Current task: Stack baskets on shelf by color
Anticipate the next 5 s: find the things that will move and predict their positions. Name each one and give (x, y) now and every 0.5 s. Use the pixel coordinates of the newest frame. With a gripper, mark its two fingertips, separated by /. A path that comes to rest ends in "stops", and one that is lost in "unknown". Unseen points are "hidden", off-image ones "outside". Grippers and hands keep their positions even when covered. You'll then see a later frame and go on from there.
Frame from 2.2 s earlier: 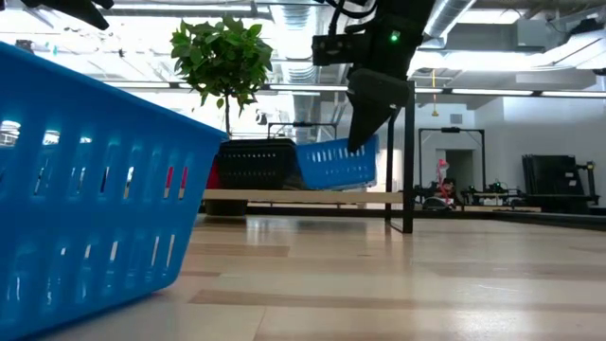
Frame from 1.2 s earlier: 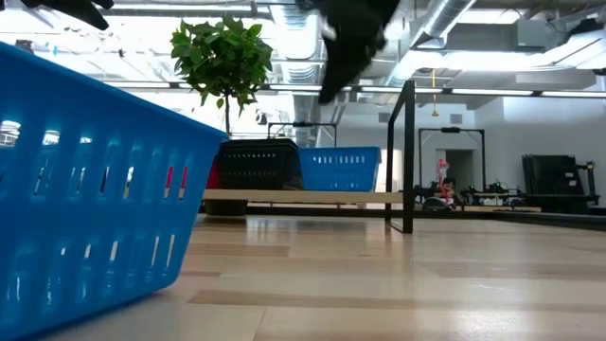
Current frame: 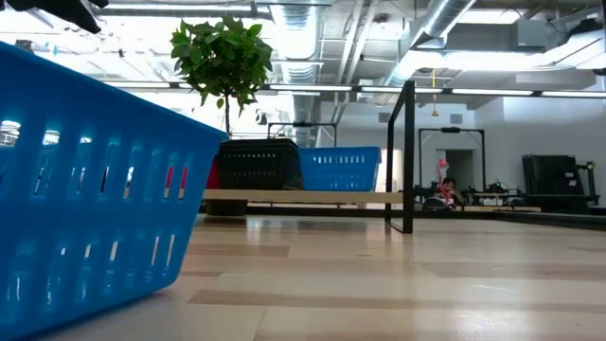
blue plastic basket: (87, 192) (88, 191) (96, 175) (180, 21) (298, 61) (328, 107) (339, 131) (332, 141) (332, 140) (334, 157) (335, 163)
left gripper: (98, 31)/(106, 5) (98, 31)/(107, 4) (98, 31)/(108, 4) (105, 27)/(112, 0) (107, 25)/(113, 1) (109, 25)/(114, 0) (109, 25)/(114, 0) (109, 25)/(114, 0) (109, 25)/(114, 0) (105, 27)/(110, 3) outside
right gripper: outside (149, 200)/(122, 159) (147, 156)/(149, 149) (210, 0)/(213, 0) (313, 39)/(315, 36) (337, 90)/(339, 88) (349, 118)/(351, 117) (342, 130)/(344, 128) (343, 128)/(344, 125) (346, 94)/(350, 88) outside

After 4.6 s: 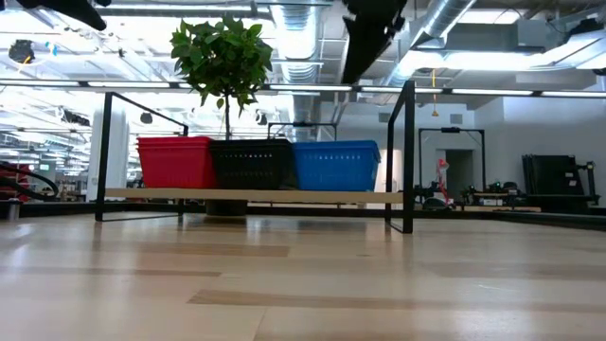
blue plastic basket: hidden hidden hidden hidden (118, 200) (132, 200) (132, 200) (132, 200) (194, 192) (252, 78) (305, 40)
left gripper: (104, 27)/(109, 4) outside outside outside (161, 132)/(160, 120) (174, 67)/(187, 45) outside outside outside outside outside
right gripper: (347, 83)/(351, 76) outside outside outside outside outside (152, 64)/(116, 28) (158, 108)/(111, 73) (171, 214)/(173, 201) outside outside

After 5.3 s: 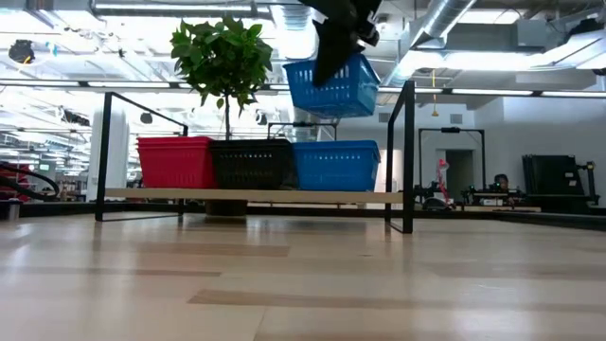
blue plastic basket: (331, 86) (338, 126) (334, 134) (333, 156) stops
left gripper: outside outside outside outside outside outside (89, 9)/(77, 4) (50, 8)/(38, 3) (26, 7)/(13, 1) (23, 5)/(12, 0) (21, 2)/(9, 0)
right gripper: (316, 85)/(319, 82) (329, 134)/(331, 131) (325, 138)/(328, 135) (328, 117)/(333, 113) (362, 3)/(365, 0) outside (479, 3)/(489, 0) (494, 18)/(512, 2) (506, 42)/(529, 20) (512, 80)/(538, 63) (507, 44)/(528, 24)

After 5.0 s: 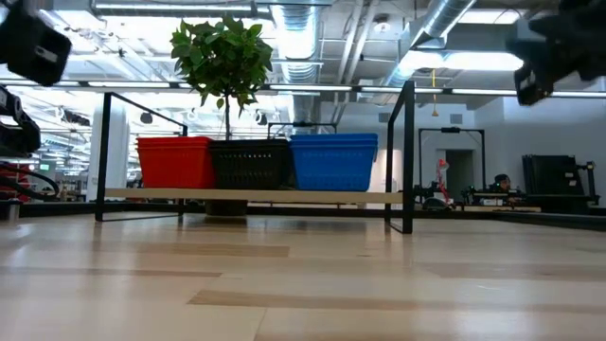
left gripper: (21, 2)/(9, 0) (26, 4)/(11, 2) (5, 3)/(0, 0) (10, 2)/(0, 0) (15, 0)/(0, 0) (46, 18)/(26, 12) (94, 48)/(69, 31) (142, 78)/(113, 51) (151, 84)/(121, 55) stops
right gripper: (507, 44)/(528, 24) (501, 69)/(520, 50) (494, 72)/(512, 55) stops

